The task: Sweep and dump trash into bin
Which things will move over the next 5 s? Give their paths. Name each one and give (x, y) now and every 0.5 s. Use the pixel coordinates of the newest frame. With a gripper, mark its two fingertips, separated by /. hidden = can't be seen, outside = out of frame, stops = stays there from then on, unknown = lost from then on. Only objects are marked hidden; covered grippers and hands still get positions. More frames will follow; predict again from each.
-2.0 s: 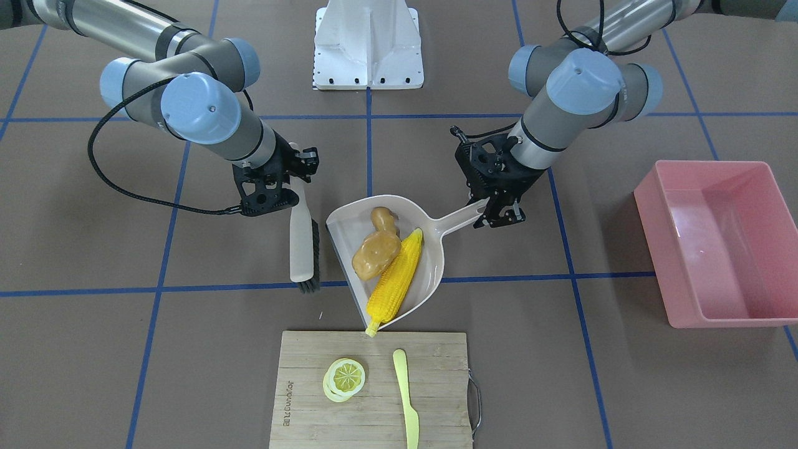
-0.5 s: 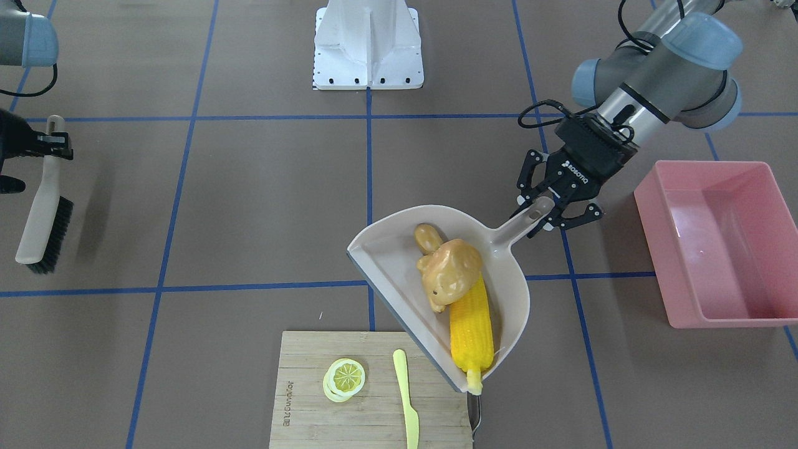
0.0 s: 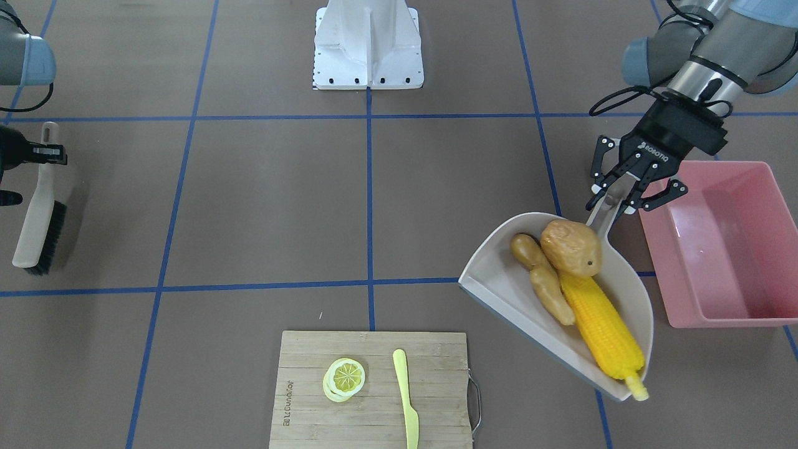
white brush with black bristles: (42, 210) (49, 214) (60, 211) stops
white dustpan: (564, 297) (662, 246) (727, 183) (756, 146) (769, 122) (782, 100) (789, 107) (790, 132) (787, 154) (778, 174) (776, 180)
yellow corn cob: (602, 328) (701, 271) (765, 205) hidden hidden hidden hidden hidden hidden hidden (718, 241)
brown potato: (571, 247) (660, 202) (724, 144) (754, 115) (767, 100) (779, 87) (784, 97) (792, 116) (777, 145) (723, 190) (690, 213)
tan ginger root: (542, 277) (636, 235) (702, 180) (731, 149) (747, 132) (761, 118) (767, 126) (780, 144) (769, 173) (718, 220) (689, 244)
robot's left gripper: (600, 219)/(599, 218) (670, 172)/(669, 172) (730, 106)/(729, 106) (768, 68)/(767, 68) outside outside outside outside outside outside outside
robot's right gripper: (70, 161)/(57, 160) (77, 167)/(64, 167) (87, 171)/(61, 172) (90, 173)/(45, 175) (13, 196)/outside outside outside stops

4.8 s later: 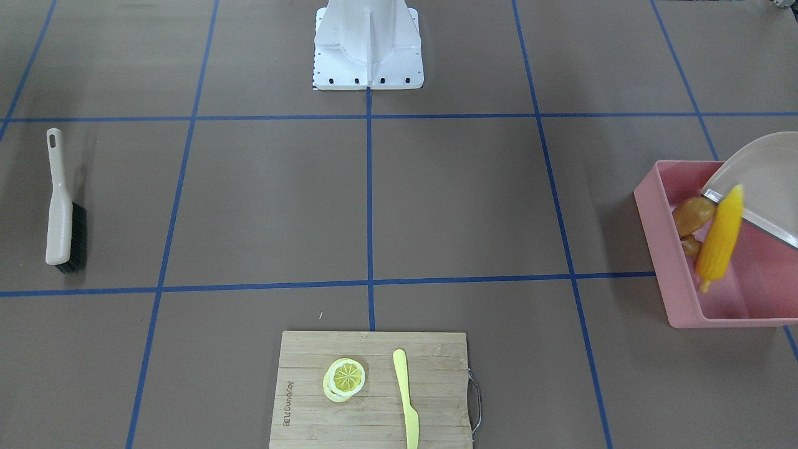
white dustpan: (773, 185) (779, 174) (784, 164) (789, 153) (708, 179) (627, 204) (567, 216) (524, 216) (482, 216) (461, 217) (459, 220)
yellow corn cob: (721, 237) (715, 245) (709, 253) (703, 261) stops
brown potato: (693, 215) (687, 211) (680, 207) (673, 203) stops
robot's left gripper: outside outside outside outside outside (749, 174)/(748, 173) (610, 198)/(609, 197) (549, 206)/(549, 205) (528, 206)/(527, 204) (530, 221)/(521, 179) (561, 212)/(544, 170)

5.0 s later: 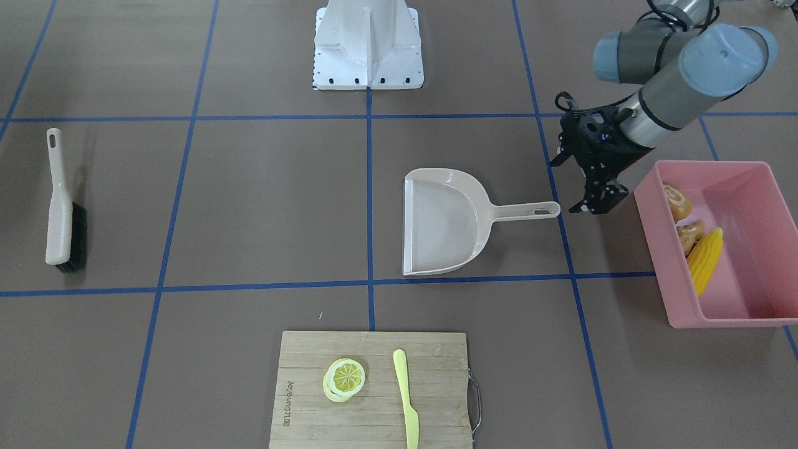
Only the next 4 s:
robot's left gripper: (570, 214)/(552, 171) (694, 218)/(650, 180) (790, 173)/(743, 157) outside/(793, 132) outside outside outside outside outside

